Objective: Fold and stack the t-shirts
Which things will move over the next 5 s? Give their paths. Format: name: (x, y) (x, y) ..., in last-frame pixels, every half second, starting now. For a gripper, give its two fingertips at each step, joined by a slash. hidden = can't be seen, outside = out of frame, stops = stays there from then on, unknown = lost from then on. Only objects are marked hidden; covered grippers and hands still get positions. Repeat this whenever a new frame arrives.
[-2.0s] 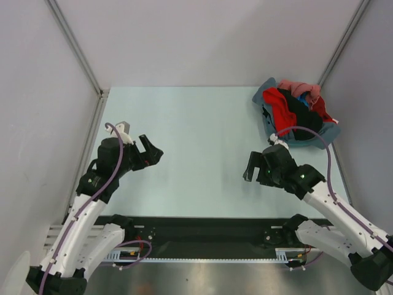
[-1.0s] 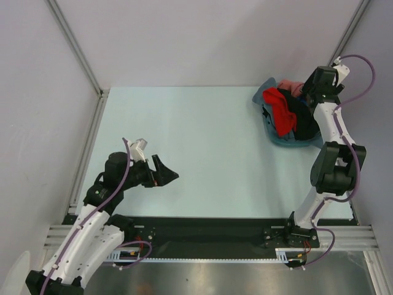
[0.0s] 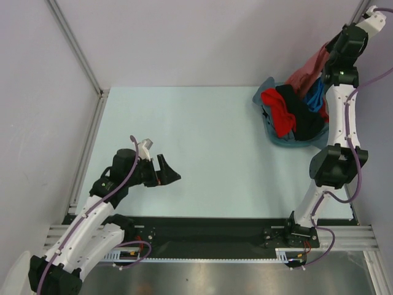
pink t-shirt: (309, 78) (311, 53) (278, 77) (218, 170) (205, 201) (213, 205) (207, 194) (190, 172) (183, 156) (184, 153) (186, 147)
bright blue t-shirt: (315, 96) (326, 98) hidden (332, 110) stops
robot's left gripper: (165, 178)/(180, 176) (164, 175)/(179, 172) (161, 171)/(176, 169) (133, 156)/(150, 154) (158, 168)/(173, 166) (187, 210)/(200, 215) (187, 218)/(189, 219) (155, 158)/(155, 158) (118, 119)/(118, 119) (142, 123)/(142, 123) (159, 97)/(159, 97)
robot's right gripper: (342, 36)/(342, 36) outside outside (219, 83)/(219, 83) (233, 129)/(233, 129) (261, 146)/(261, 146) (267, 147)/(267, 147) (271, 147)/(271, 147) (281, 138)/(281, 138) (270, 165)/(270, 165) (263, 169)/(263, 169)

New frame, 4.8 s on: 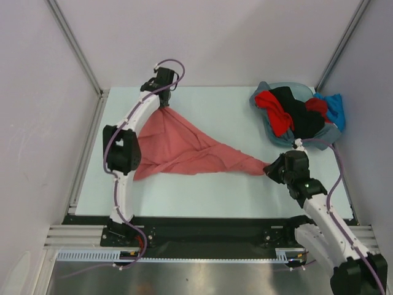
robot's left gripper: (156, 105)/(156, 105) (152, 97)/(167, 98) (127, 130)/(139, 125) (135, 177)/(144, 165) (135, 172)/(138, 166) (130, 162)/(130, 162) (133, 169)/(135, 167) (111, 153)/(111, 153) (114, 159)/(114, 159) (115, 160)/(115, 160) (116, 164)/(116, 164)
robot's right gripper: (265, 169)/(265, 169) (260, 169)/(260, 169) (249, 162)/(266, 169) (251, 153)/(267, 162) (250, 149)/(265, 159) (242, 154)/(258, 162) (240, 155)/(256, 162) (236, 154)/(248, 157) (236, 156)/(236, 156) (218, 190)/(224, 188) (231, 172)/(239, 174)

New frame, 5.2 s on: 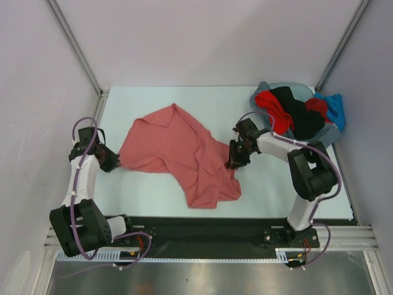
pink t-shirt: (182, 155) (181, 148) (181, 147) (181, 147) (181, 147) (180, 146) (181, 143) (186, 103) (162, 82) (192, 116) (177, 134)
robot's left gripper: (118, 165)/(118, 165) (119, 166)/(119, 166) (121, 167)/(121, 167) (122, 167)/(122, 167) (122, 167)/(122, 167) (120, 168)/(120, 168) (112, 151)/(112, 151) (79, 64)/(79, 64) (17, 19)/(17, 19) outside (33, 53)/(33, 53)
robot's right gripper: (228, 167)/(232, 167) (226, 136)/(233, 136) (236, 155)/(241, 155) (220, 168)/(227, 167) (222, 168)/(222, 168) (243, 163)/(243, 163) (243, 140)/(243, 140) (263, 37)/(263, 37) outside outside outside

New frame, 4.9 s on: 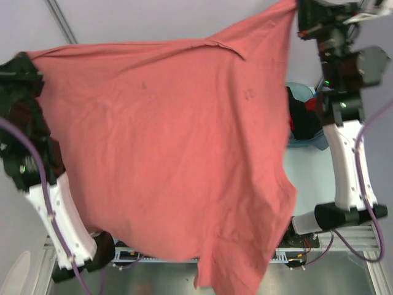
pink t-shirt: (181, 144) (152, 69) (174, 108) (185, 137) (187, 144) (187, 143) (187, 141) (187, 139) (187, 136) stops
robot's left gripper: (21, 51)/(21, 51) (36, 38)/(36, 38) (90, 105)/(90, 105) (111, 176)/(111, 176) (112, 185)/(112, 185) (116, 173)/(116, 173) (117, 160)/(117, 160) (117, 150)/(117, 150) stops
robot's right gripper: outside outside (264, 92)/(264, 92) (268, 169)/(268, 169) (263, 178)/(263, 178) (255, 155)/(255, 155) (250, 134)/(250, 134) (249, 127)/(249, 127) (244, 121)/(244, 121) (243, 119)/(243, 119) (240, 124)/(240, 124)

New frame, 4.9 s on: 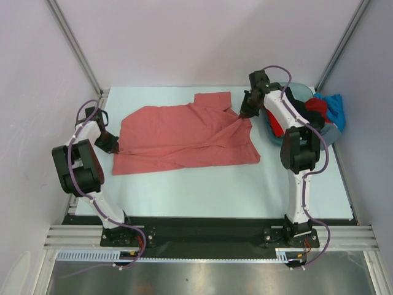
pink t-shirt: (186, 135) (187, 136) (187, 136) (187, 136) (187, 136) (187, 136) (187, 136) (187, 136) (187, 136) (190, 126) (182, 86)
robot's left gripper: (117, 152)/(117, 152) (118, 158)/(118, 158) (119, 158)/(119, 158) (119, 158)/(119, 158) (120, 158)/(120, 158) (120, 159)/(120, 159) (118, 162)/(122, 158) (113, 164)/(119, 154) (118, 166)/(120, 162) (113, 123)/(113, 123) (61, 57)/(61, 57)
robot's right gripper: (240, 118)/(240, 118) (234, 164)/(235, 165) (235, 160)/(243, 165) (238, 166)/(245, 171) (237, 170)/(243, 173) (239, 173)/(242, 173) (250, 175)/(250, 175) (248, 173)/(248, 173) (250, 173)/(250, 173) (252, 123)/(252, 123) (307, 16)/(307, 16)

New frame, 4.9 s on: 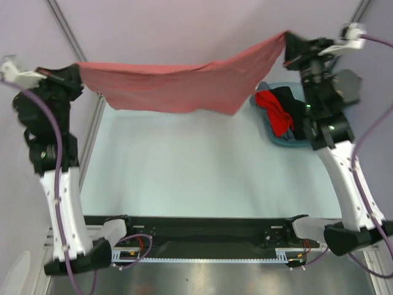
pink t-shirt: (182, 84) (181, 95) (179, 110) (189, 148) (198, 173) (195, 164) (191, 135) (189, 143) stops
robot's left gripper: (74, 63)/(74, 63) outside (28, 33)/(28, 33) outside outside (98, 119)/(98, 119) (112, 101)/(112, 101) (118, 110)/(118, 110) (118, 123)/(118, 123) (118, 130)/(118, 130) (118, 132)/(118, 132)
robot's right gripper: (289, 31)/(289, 31) outside outside outside outside (249, 68)/(249, 68) (239, 63)/(239, 63) (237, 89)/(237, 89) (244, 103)/(244, 103) (243, 111)/(243, 111) (242, 118)/(242, 118)

